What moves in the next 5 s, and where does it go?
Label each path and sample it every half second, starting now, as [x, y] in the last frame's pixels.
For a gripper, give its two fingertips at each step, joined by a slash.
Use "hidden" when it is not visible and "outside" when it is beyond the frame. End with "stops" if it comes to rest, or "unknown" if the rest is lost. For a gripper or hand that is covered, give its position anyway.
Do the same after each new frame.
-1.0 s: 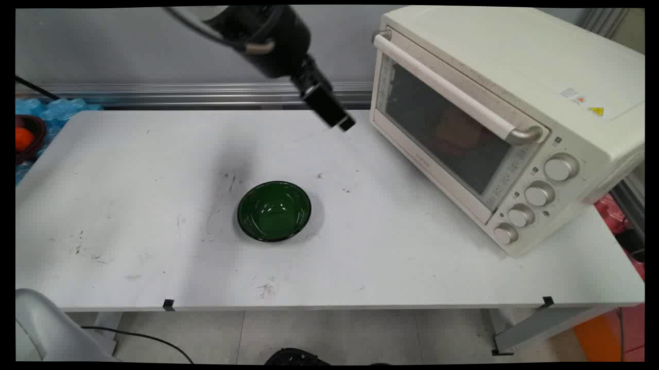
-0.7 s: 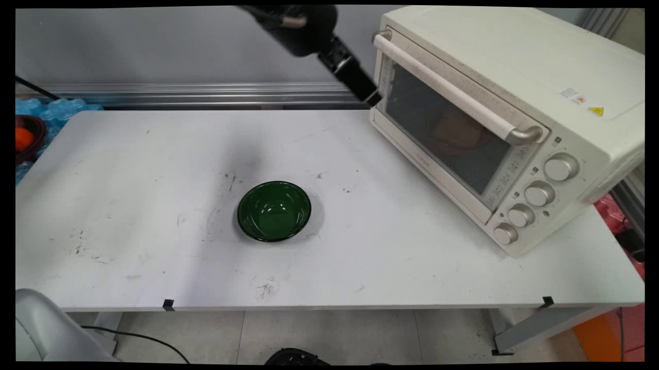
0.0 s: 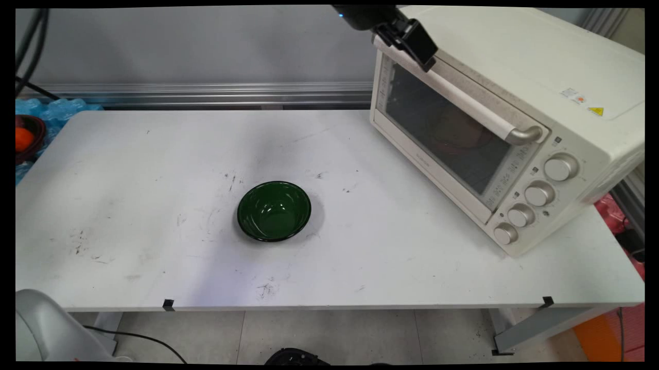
toaster oven door with handle: [445, 123] [445, 123] [445, 123] [445, 123] [438, 128] [432, 132] [424, 140] [416, 149] [408, 158] [400, 167] [393, 176]
black robot gripper: [425, 70]/[433, 62] [443, 66]/[450, 57] [437, 62]/[442, 55] [436, 72]/[440, 67] [424, 85]/[428, 79] [411, 97]/[415, 92] [397, 111]/[401, 106] [383, 127]/[387, 121] [369, 143]/[374, 137] [357, 155]/[363, 149] [344, 165]/[350, 159]

